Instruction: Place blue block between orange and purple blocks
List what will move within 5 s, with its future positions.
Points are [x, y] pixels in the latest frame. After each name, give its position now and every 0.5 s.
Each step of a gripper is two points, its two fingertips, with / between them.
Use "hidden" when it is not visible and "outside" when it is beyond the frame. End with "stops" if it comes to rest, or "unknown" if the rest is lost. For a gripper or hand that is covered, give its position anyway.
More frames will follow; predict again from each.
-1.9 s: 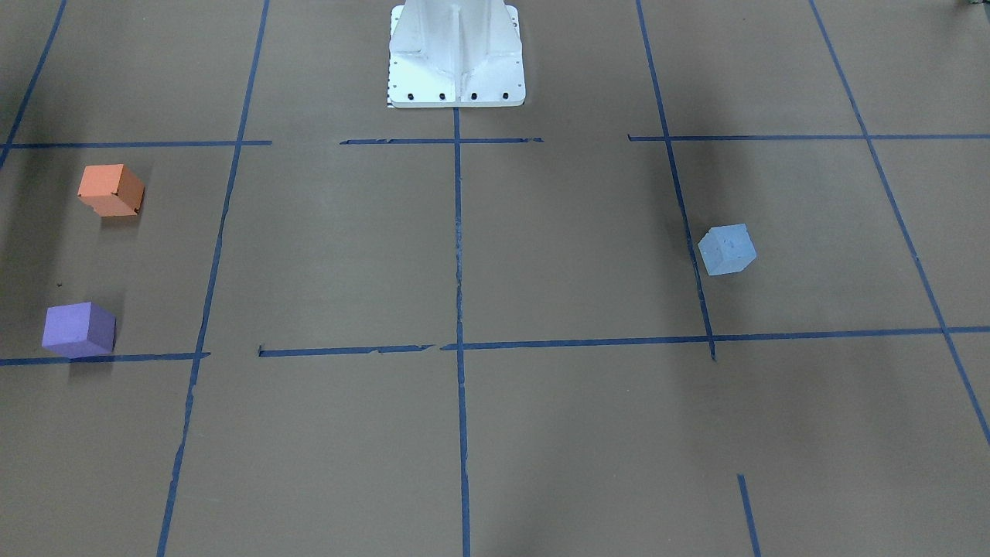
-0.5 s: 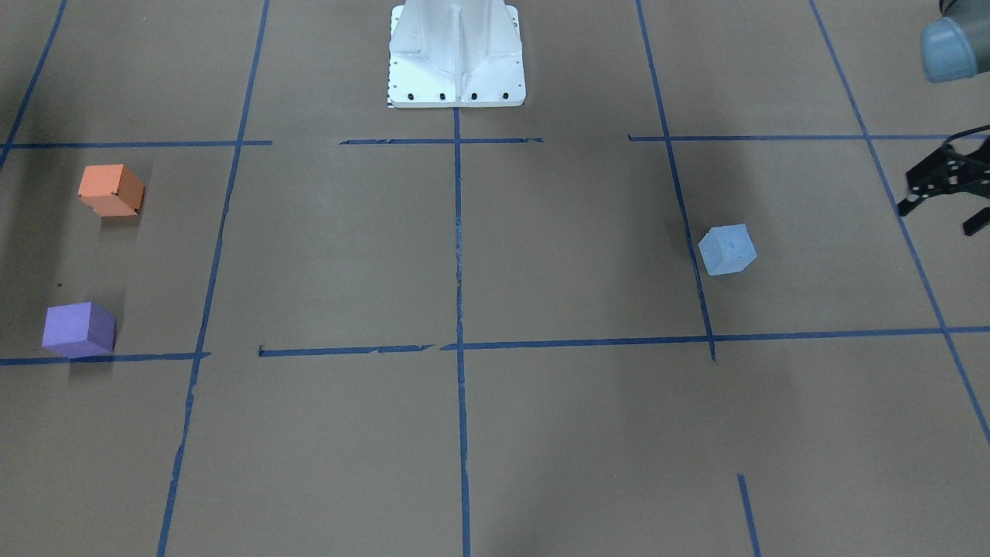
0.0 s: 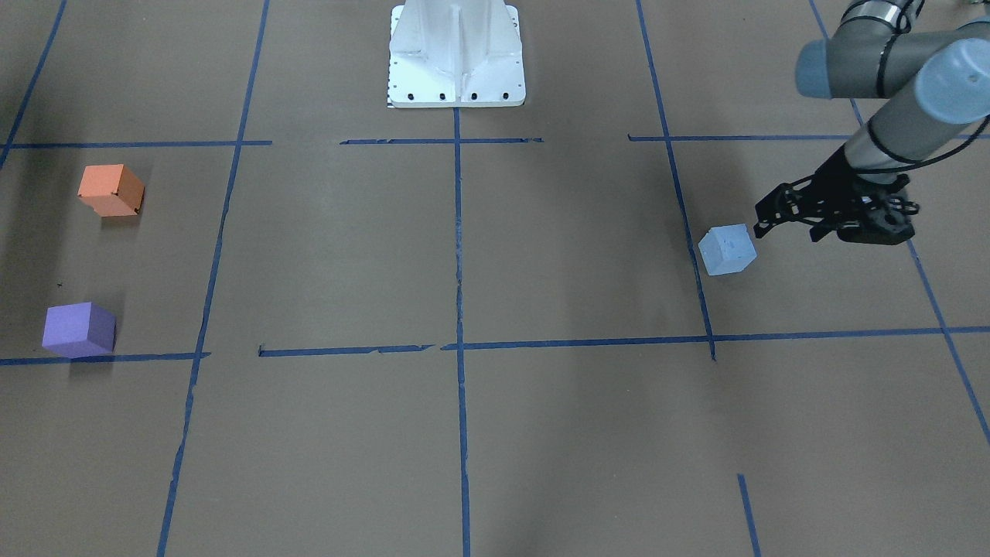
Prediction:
light blue block: [727, 249] [727, 249] [727, 249] [675, 250] [579, 252] [520, 255] [484, 260] [473, 261] stops
robot's left gripper: [809, 238]/[757, 234] [754, 245]/[704, 245] [747, 253]/[698, 255] [710, 264]/[681, 264] [610, 267]/[582, 264] [501, 260]/[473, 261] [496, 263]/[453, 265] [559, 266]/[500, 265] [792, 305]/[725, 296] outside/[951, 265] outside
robot's right gripper: outside outside outside outside outside outside outside outside outside [66, 250]/outside [307, 227]/[241, 239]

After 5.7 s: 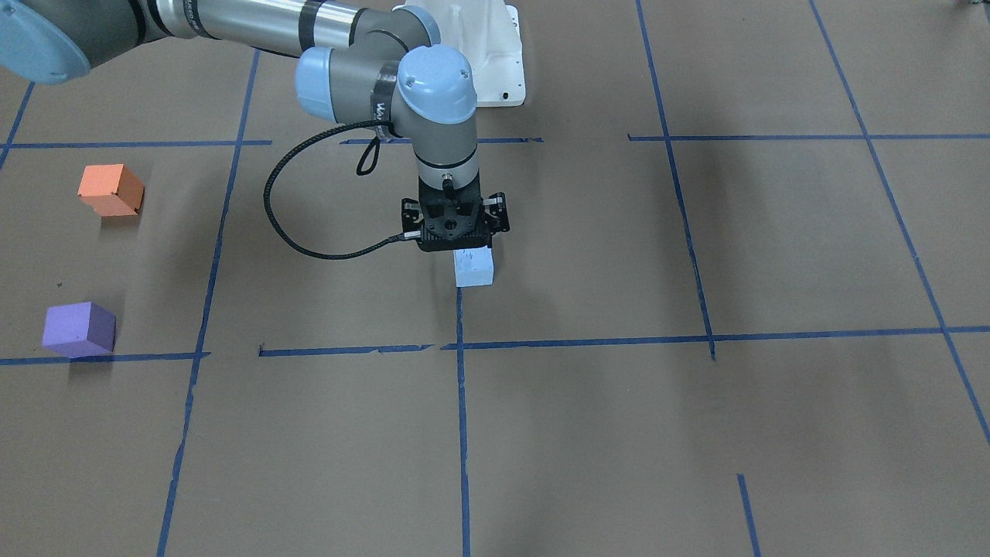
light blue block: [473, 261] [473, 261] [468, 264] [415, 266] [251, 254] [176, 250] [111, 248] [111, 254] stops
robot's right gripper: [488, 246]/[432, 250] [503, 259]/[450, 263] [494, 267]/[455, 270] [449, 277]/[417, 279] [280, 258]/[247, 259] [172, 246]/[138, 247] [139, 250]/[106, 251] [133, 260]/[101, 262] [116, 256]/[61, 260] outside outside

